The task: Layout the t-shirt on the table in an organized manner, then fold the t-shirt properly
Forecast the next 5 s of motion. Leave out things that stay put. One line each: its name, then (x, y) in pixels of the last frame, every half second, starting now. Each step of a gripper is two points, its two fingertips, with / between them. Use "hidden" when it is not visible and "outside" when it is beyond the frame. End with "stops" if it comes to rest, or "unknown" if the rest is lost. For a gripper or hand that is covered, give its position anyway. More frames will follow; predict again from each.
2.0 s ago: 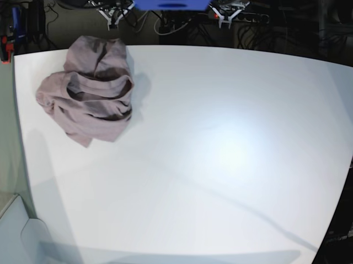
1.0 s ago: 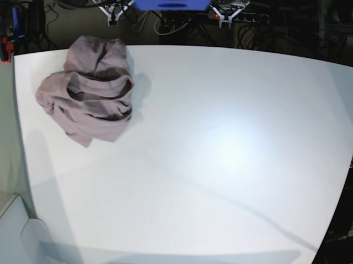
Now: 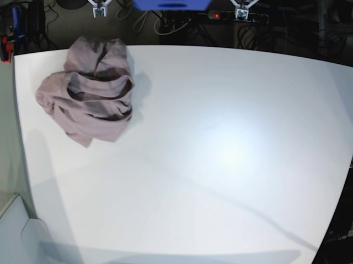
mauve t-shirt: (91, 92) (91, 92) (91, 92) (91, 92) (91, 92) (91, 92) (91, 92) (91, 93) (89, 105) (82, 136) (97, 171)
robot's left gripper: (235, 1)/(235, 1) (243, 30)/(243, 30) (263, 55)/(263, 55) (283, 66)/(283, 66) (281, 73)/(281, 73) (279, 74)/(279, 74) (279, 74)/(279, 74) (279, 74)/(279, 74) (279, 73)/(279, 73) (279, 75)/(279, 75) (280, 78)/(280, 78)
robot's right gripper: (109, 1)/(109, 1) (99, 19)/(98, 19) (93, 42)/(92, 43) (66, 85)/(58, 85) (70, 93)/(54, 93) (76, 95)/(60, 95) (73, 91)/(63, 91) (60, 110)/(60, 110) (48, 177)/(47, 177) (46, 226)/(45, 226) outside

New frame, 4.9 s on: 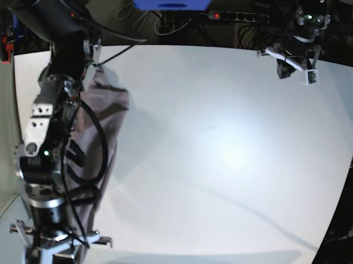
mauve t-shirt: (84, 162) (148, 204) (173, 217) (145, 201) (132, 188) (130, 186) (130, 186) (130, 186) (130, 186) (130, 186) (128, 187)
robot's left gripper: (280, 78)/(280, 78) (280, 78)/(280, 78) (294, 77)/(294, 77) (291, 81)/(290, 81) (290, 86)/(290, 86) (276, 128)/(259, 130) (225, 151)/(207, 144) (212, 152)/(196, 144) (211, 157)/(192, 147) (198, 152)/(180, 140) (190, 148)/(190, 147)
robot's right gripper: outside outside outside outside outside (52, 226)/(25, 217) (65, 179)/(39, 173) (66, 174)/(40, 168) (66, 174)/(40, 168) (66, 174)/(41, 168) (67, 170)/(42, 164)

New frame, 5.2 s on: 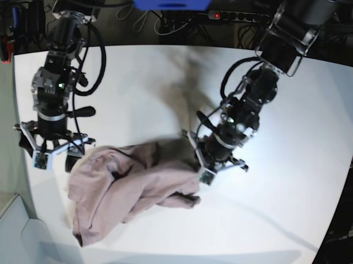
mauve t-shirt: (126, 188) (165, 178) (196, 170) (197, 169) (197, 169) (198, 169) (198, 169) (198, 169) (199, 168) (198, 168) (201, 168)
robot's left gripper: (198, 167)/(197, 167) (239, 220)/(238, 219) (282, 211)/(281, 212) (305, 204)/(281, 210) (314, 117)/(295, 128) (297, 121)/(278, 130) (285, 129)/(284, 129) (284, 125)/(284, 125) (285, 125)/(284, 126) (285, 125)/(284, 125) (310, 136)/(310, 136)
robot's right gripper: (67, 170)/(42, 164) (68, 168)/(43, 162) (81, 163)/(56, 157) (108, 146)/(81, 144) (107, 142)/(81, 140) (109, 140)/(83, 138) (110, 136)/(84, 135) (143, 128)/(119, 131) (145, 135)/(123, 138) (138, 136)/(137, 137) (118, 162)/(116, 162)

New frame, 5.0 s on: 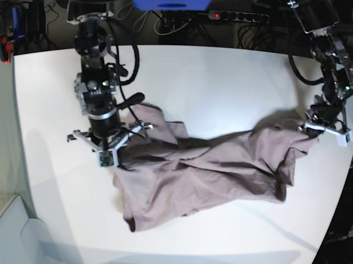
mauve t-shirt: (201, 168) (207, 161) (199, 167) (200, 166) (203, 163) (210, 155) (206, 148) (202, 137) stops
robot's left gripper: (310, 136)/(310, 136) (338, 162)/(338, 162) (328, 147)/(327, 147) (325, 134)/(325, 134) (327, 128)/(326, 128) (332, 128)/(331, 129) (324, 113)/(324, 113) (306, 76)/(305, 77) (307, 69)/(302, 71) (313, 76)/(291, 82) (286, 99)/(266, 108)
robot's right gripper: (118, 162)/(116, 162) (103, 167)/(101, 167) (107, 174)/(106, 175) (118, 150)/(95, 153) (129, 119)/(110, 121) (107, 131)/(106, 131) (98, 118)/(97, 118) (88, 99)/(86, 99) (90, 91)/(88, 92) (77, 90)/(64, 91) (77, 104)/(64, 105)

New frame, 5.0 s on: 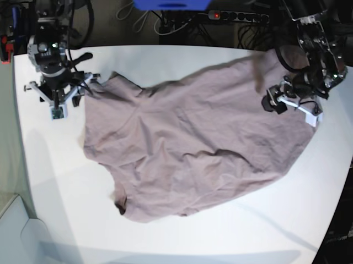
mauve t-shirt: (202, 135) (202, 135) (202, 134) (189, 124) (184, 122) (183, 120) (182, 120) stops
robot's left gripper: (286, 99)/(266, 108) (278, 95)/(278, 96) (278, 91)/(277, 91) (278, 88)/(278, 89) (283, 95)/(282, 95) (259, 83)/(259, 83) (263, 78)/(263, 78) (277, 77)/(260, 74) (329, 140)/(322, 150) (293, 160)/(280, 169) (285, 156)/(272, 164)
robot's right gripper: (77, 104)/(64, 105) (104, 138)/(91, 142) (109, 138)/(108, 138) (102, 87)/(102, 87) (102, 88)/(101, 88) (112, 107)/(111, 108) (110, 102)/(109, 102) (106, 98)/(105, 98) stops

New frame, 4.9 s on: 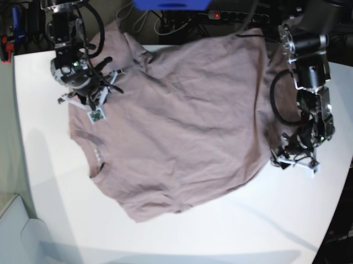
mauve t-shirt: (181, 118) (180, 118) (183, 119) (185, 120) (188, 121) (192, 120) (197, 120) (212, 121) (215, 122) (209, 123) (201, 125)
robot's left gripper: (287, 156)/(274, 164) (274, 158)/(272, 159) (304, 201)/(303, 202) (308, 207)/(307, 208) (314, 199)/(299, 207) (306, 138)/(291, 145) (299, 104)/(294, 108) (329, 87)/(323, 92) (327, 91)/(321, 96) (324, 84)/(319, 88) (334, 78)/(329, 83)
robot's right gripper: (104, 98)/(104, 98) (104, 98)/(104, 98) (104, 98)/(103, 98) (104, 98)/(103, 98) (103, 98)/(102, 98) (91, 104)/(90, 104) (116, 129)/(115, 129) (119, 120)/(119, 120) (132, 120)/(131, 120) (158, 160)/(157, 161) (113, 184)/(113, 184)

